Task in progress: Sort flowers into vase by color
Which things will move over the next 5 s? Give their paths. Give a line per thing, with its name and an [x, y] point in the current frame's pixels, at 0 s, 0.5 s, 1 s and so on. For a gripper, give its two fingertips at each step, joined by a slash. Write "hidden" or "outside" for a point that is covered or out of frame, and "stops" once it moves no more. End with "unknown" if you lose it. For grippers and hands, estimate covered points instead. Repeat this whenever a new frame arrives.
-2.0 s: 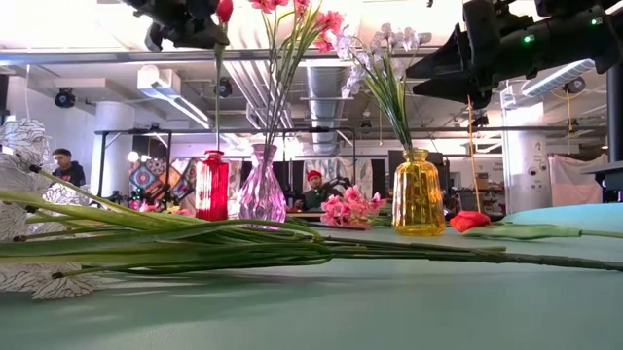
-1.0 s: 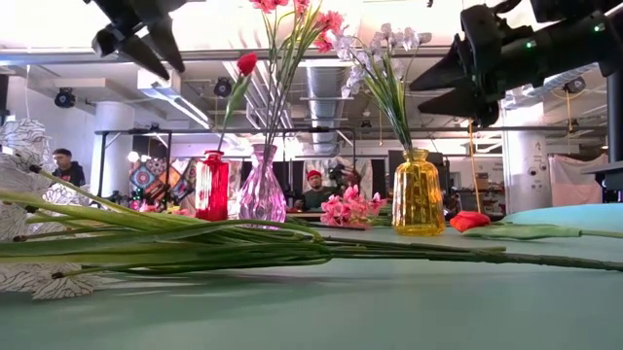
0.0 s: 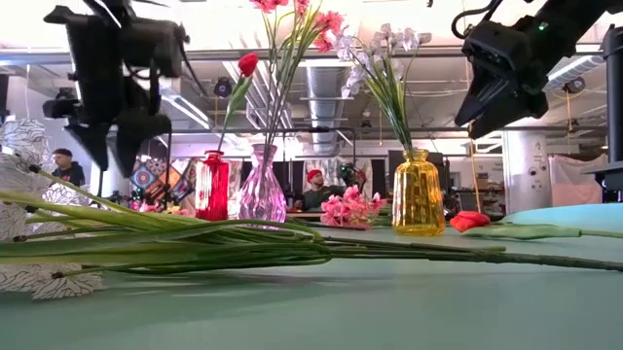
robot's left gripper: [107, 170]/[127, 176] [91, 195]/[114, 204] [92, 202]/[114, 212] [81, 224]/[104, 233] [82, 229]/[95, 233] [90, 228]/[90, 229] [100, 219]/[100, 219] [108, 203]/[111, 203] [100, 200]/[122, 204] [116, 196]/[138, 200] [113, 216]/[135, 221]

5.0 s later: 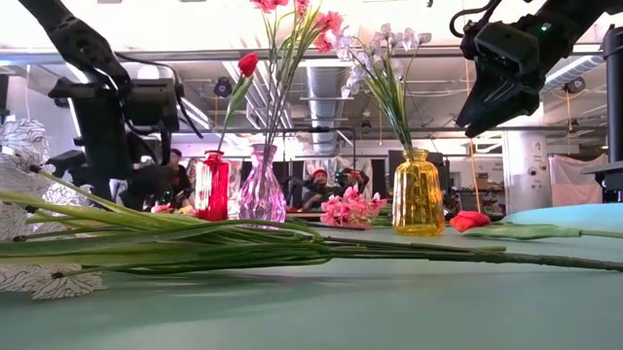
pink flower bunch: [134, 211] [134, 211] [134, 211] [131, 205] [128, 183] [136, 128] [146, 82] [153, 41] [149, 2] [122, 0] hidden
robot's left gripper: [113, 216]/[135, 221] [111, 232]/[128, 237] [114, 231]/[114, 232] [105, 224]/[105, 224] [105, 187]/[105, 187] [116, 126]/[116, 126] [135, 90]/[135, 90] [151, 51]/[151, 51] [154, 9]/[154, 9] outside outside

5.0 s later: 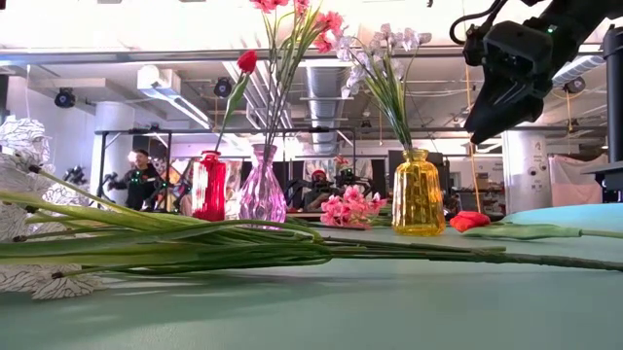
pink flower bunch: hidden hidden hidden [247, 0] [236, 0] [224, 0] [244, 0] [262, 0] [276, 0] stops
robot's right gripper: [466, 130]/[472, 142] [466, 130]/[471, 141] [462, 127]/[467, 139] [462, 127]/[467, 139] [460, 125]/[466, 137] [455, 124]/[462, 135] [448, 117]/[456, 130] [442, 112]/[451, 126] stops

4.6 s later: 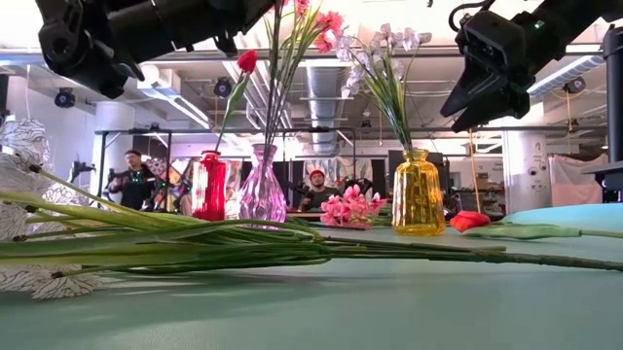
pink flower bunch: [279, 0] [278, 4] [277, 7] [276, 8] [276, 14] [275, 44] [274, 74] stops
robot's left gripper: outside outside [284, 2]/[284, 2] [285, 4]/[285, 4] [284, 5]/[286, 2] [275, 38]/[279, 30] [263, 61]/[266, 48] [259, 52]/[262, 31] [239, 73]/[239, 50] [217, 108]/[213, 83] [212, 132]/[206, 108]
robot's right gripper: [442, 115]/[452, 129] [442, 116]/[451, 129] [442, 115]/[451, 129] [440, 113]/[449, 127] [440, 113]/[449, 127] [440, 113]/[449, 127] [440, 113]/[449, 127] [440, 113]/[449, 127] [447, 105]/[457, 129] [543, 179]/[568, 198] [566, 234]/[591, 239]

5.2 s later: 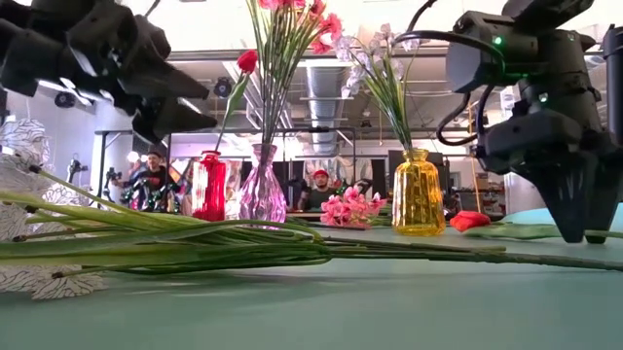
red tulip with green stem: [540, 230] [539, 230] [525, 216] [461, 146] [397, 76] [331, 17] [253, 5] [206, 5] stops
robot's left gripper: [215, 122]/[207, 96] [211, 106]/[202, 75] [208, 89]/[199, 53] [209, 83]/[198, 46] [201, 26]/outside [212, 7]/outside [222, 6]/outside outside outside outside outside
robot's right gripper: [577, 251]/[600, 253] [583, 259]/[591, 258] [595, 240]/[596, 240] [517, 100]/[517, 101] outside outside outside outside outside outside outside

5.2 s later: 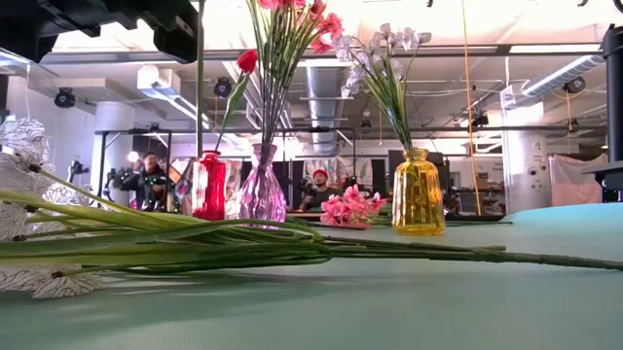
red tulip with green stem: [201, 5] [188, 24] [175, 4] [181, 0] [180, 0] [199, 10] [209, 29] [215, 43] [221, 58] [225, 72] [226, 78]
robot's left gripper: outside outside outside outside outside [206, 23]/[206, 23] [217, 37]/[217, 37] [221, 45]/[221, 45] [229, 63]/[229, 63] [231, 75]/[231, 75] [231, 81]/[231, 81]
robot's right gripper: outside outside outside outside [323, 3]/[311, 23] [378, 33]/[360, 51] [393, 22]/[373, 44] outside/[366, 7] stops

